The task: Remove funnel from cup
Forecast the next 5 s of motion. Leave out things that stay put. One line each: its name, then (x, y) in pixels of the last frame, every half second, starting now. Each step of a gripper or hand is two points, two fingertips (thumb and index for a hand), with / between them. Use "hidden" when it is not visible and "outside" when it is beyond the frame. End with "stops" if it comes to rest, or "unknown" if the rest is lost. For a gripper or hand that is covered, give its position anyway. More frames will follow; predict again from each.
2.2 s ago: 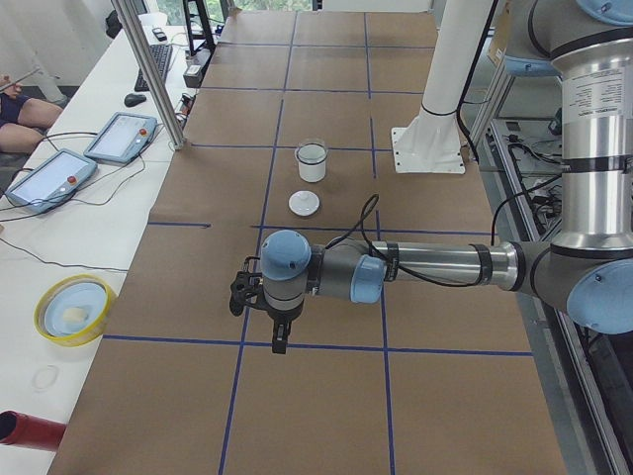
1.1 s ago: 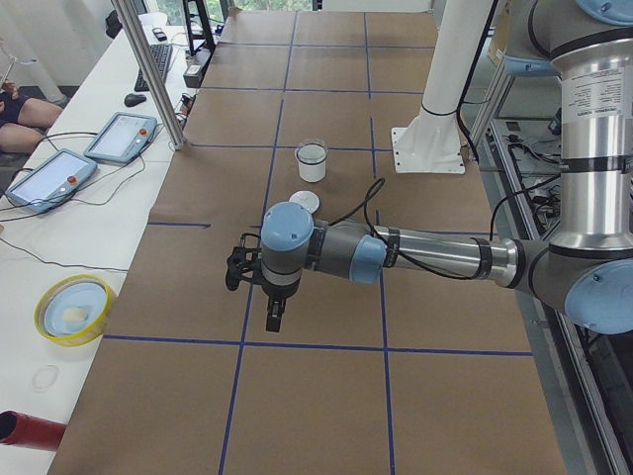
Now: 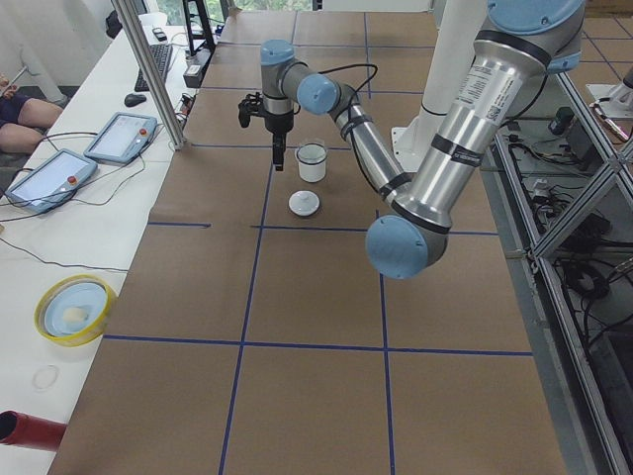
clear funnel: (312, 150) (312, 150) (312, 150) (312, 150) (312, 150) (312, 148) (309, 137) (289, 140) (257, 153) (230, 167) (233, 179)
person's hand: (11, 84)/(16, 88) (14, 84)/(19, 88) (18, 84)/(22, 89) (20, 84)/(24, 89) outside (2, 66)/(3, 70) outside outside outside outside outside
robot's left gripper: (280, 170)/(283, 150) (301, 146)/(300, 129) (306, 143)/(304, 127) (312, 148)/(310, 134) (311, 146)/(311, 144) (312, 143)/(312, 142) (314, 129)/(314, 128) (285, 117)/(285, 116) (246, 134)/(245, 133) (222, 154)/(222, 153) (227, 167)/(226, 166)

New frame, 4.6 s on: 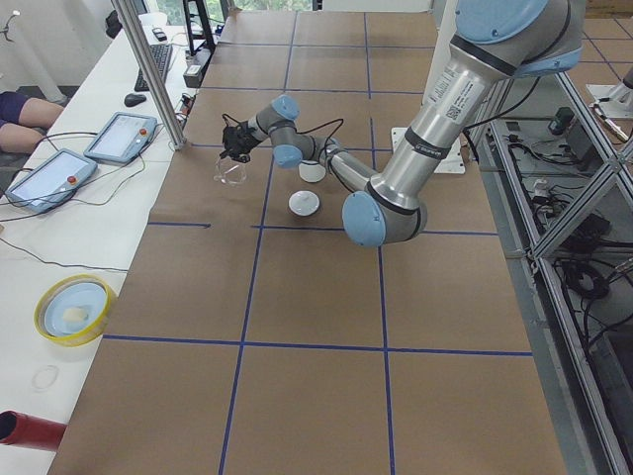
clear funnel: (230, 171) (234, 180) (234, 184) (237, 184) stops
robot's left gripper: (223, 158)/(222, 157) (228, 168)/(227, 167) (228, 172)/(228, 171) (233, 178)/(225, 164) (242, 172)/(231, 149) (271, 171)/(261, 150) (296, 179)/(290, 159) (303, 193)/(300, 173) (305, 204)/(304, 185) (304, 205)/(302, 188) (303, 204)/(302, 193)

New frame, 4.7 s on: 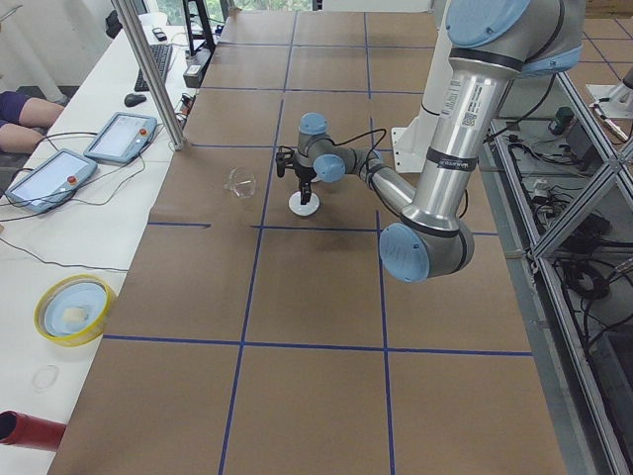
white round lid: (304, 203) (302, 199) (300, 195) (296, 176) (301, 166) (306, 156) (309, 151) stops
robot's left gripper: (303, 205)/(302, 189) (303, 203)/(302, 193) (300, 197)/(299, 189) (295, 175)/(294, 167) (300, 148)/(298, 141) (303, 148)/(301, 142) (309, 150)/(307, 143) (310, 148)/(308, 141) (310, 149)/(308, 142) (310, 150)/(307, 141) (312, 150)/(306, 134)

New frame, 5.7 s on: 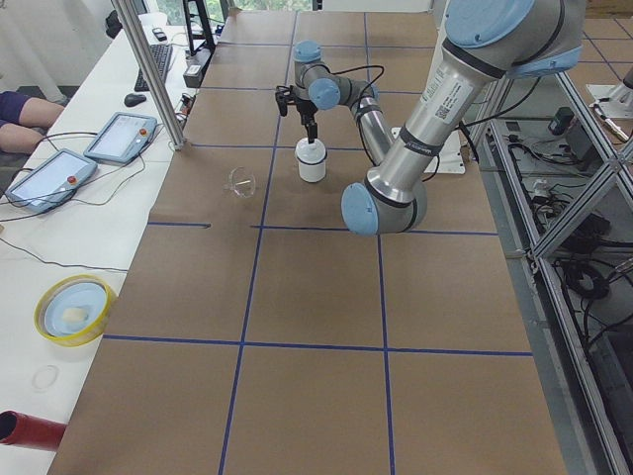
robot's left gripper: (311, 144)/(305, 127) (305, 140)/(299, 122) (300, 140)/(294, 122) (300, 141)/(293, 124) (301, 143)/(295, 126) (302, 144)/(296, 127) (302, 137)/(296, 119) (293, 138)/(290, 118) (259, 172)/(264, 152) (236, 235)/(247, 211) (245, 297)/(256, 268)

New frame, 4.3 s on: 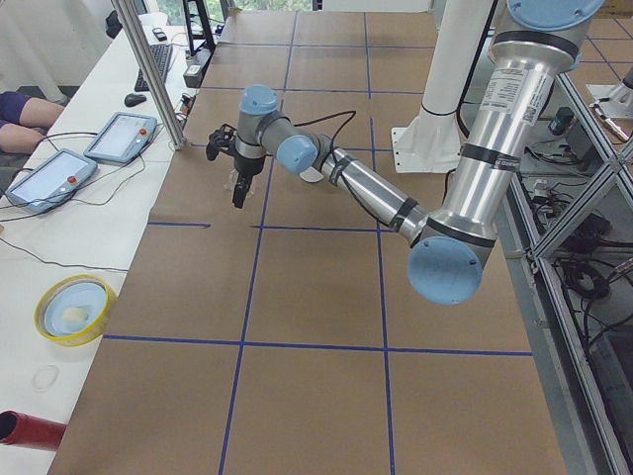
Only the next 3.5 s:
robot's left gripper: (239, 207)/(248, 184) (241, 274)/(252, 247) (255, 327)/(267, 295) (266, 347)/(277, 313) (272, 348)/(281, 313) (279, 348)/(286, 312) stops

